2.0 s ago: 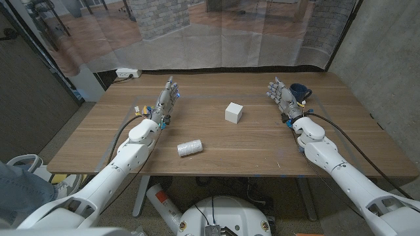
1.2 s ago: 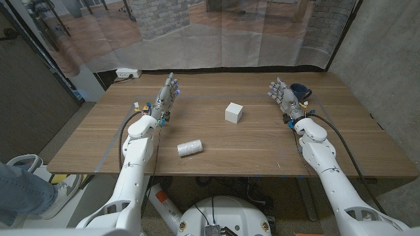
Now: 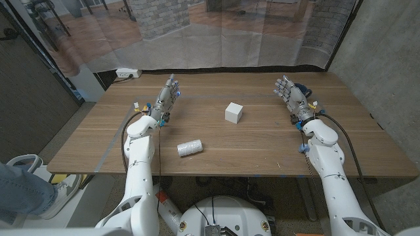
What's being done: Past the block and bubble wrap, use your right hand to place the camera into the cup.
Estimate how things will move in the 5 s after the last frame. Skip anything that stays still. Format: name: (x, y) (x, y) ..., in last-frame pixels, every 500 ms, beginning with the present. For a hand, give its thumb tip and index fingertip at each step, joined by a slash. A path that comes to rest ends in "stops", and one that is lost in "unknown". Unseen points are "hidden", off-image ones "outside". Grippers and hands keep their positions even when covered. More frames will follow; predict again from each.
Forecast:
right robot hand: (282, 84)/(284, 75) (286, 84)/(289, 76) (291, 85)/(294, 77) (294, 85)/(297, 77) (297, 85)/(301, 77) (300, 86)/(303, 79) (304, 89)/(307, 82) (308, 91)/(312, 84) (312, 93)/(316, 86) (317, 95)/(320, 88) (320, 98)/(323, 91)

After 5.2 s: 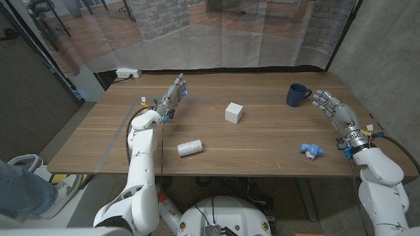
left robot hand: (178, 79)/(182, 73) (179, 79)/(183, 73) (180, 78)/(184, 73) (181, 78)/(185, 73) (182, 78)/(186, 73) (183, 78)/(187, 73) (184, 78)/(188, 73) (185, 77)/(189, 72) (186, 77)/(189, 72) stops
right robot hand: (321, 98)/(324, 92) (325, 101)/(328, 94) (328, 104)/(332, 97) (331, 107)/(336, 101) (334, 111)/(339, 104) (336, 113)/(341, 107) (337, 116)/(341, 109) (337, 117)/(340, 109) (338, 118)/(338, 109) (336, 119)/(336, 110) (334, 121)/(334, 111)

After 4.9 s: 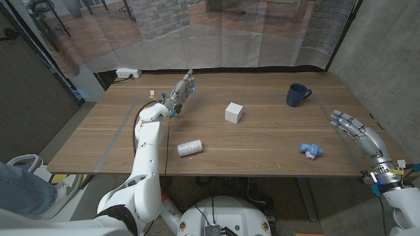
right robot hand: (335, 121)/(335, 111) (331, 124)/(331, 111) (327, 127)/(326, 111) (321, 131)/(321, 112) (314, 136)/(315, 113) (309, 139)/(311, 116) (305, 143)/(308, 118) (303, 146)/(305, 119) (303, 147)/(305, 119) (303, 149)/(304, 120) (304, 150)/(304, 122)

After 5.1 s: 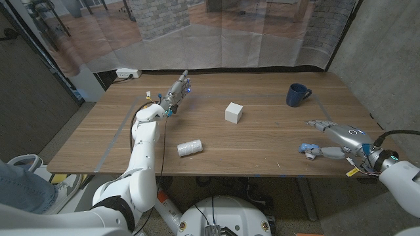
light blue toy camera: (311, 151) (311, 151) (311, 151) (311, 151) (311, 151) (311, 151) (311, 151) (311, 150) (312, 148) (314, 145) (315, 141)
right robot hand: (304, 151)/(304, 122) (306, 154)/(304, 127) (308, 157)/(304, 130) (310, 159)/(305, 133) (311, 160)/(307, 136) (311, 162)/(308, 140) (310, 162)/(311, 143) (309, 160)/(313, 142) (309, 157)/(314, 140) (309, 155)/(316, 138) (310, 151)/(316, 134)

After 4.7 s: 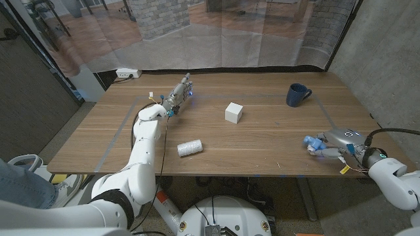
light blue toy camera: (314, 144) (315, 139) (313, 135) (310, 130) (308, 124) (306, 117) (306, 109) (306, 102) (304, 95) (301, 90) (298, 86)
right robot hand: (310, 153)/(316, 136) (311, 149)/(316, 132) (310, 145)/(315, 128) (308, 140)/(311, 123) (307, 133)/(309, 117) (306, 126)/(307, 110) (307, 118)/(306, 102) (306, 110)/(306, 94) (304, 102)/(304, 88) (299, 98)/(302, 83) (296, 94)/(299, 80)

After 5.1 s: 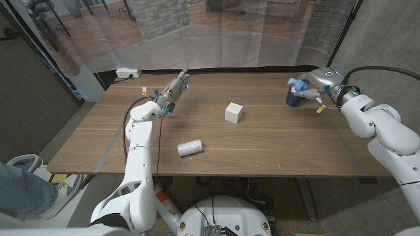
light blue toy camera: (297, 85) (296, 83) (296, 81) (296, 79) (295, 77) (295, 77) (296, 77) (297, 78) (298, 79) stops
right robot hand: (295, 94)/(298, 79) (293, 92)/(297, 77) (293, 90)/(297, 75) (292, 88)/(296, 73) (292, 86)/(296, 71) (291, 85)/(296, 71) (292, 85)/(296, 71) (293, 85)/(298, 72) (295, 85)/(300, 73) stops

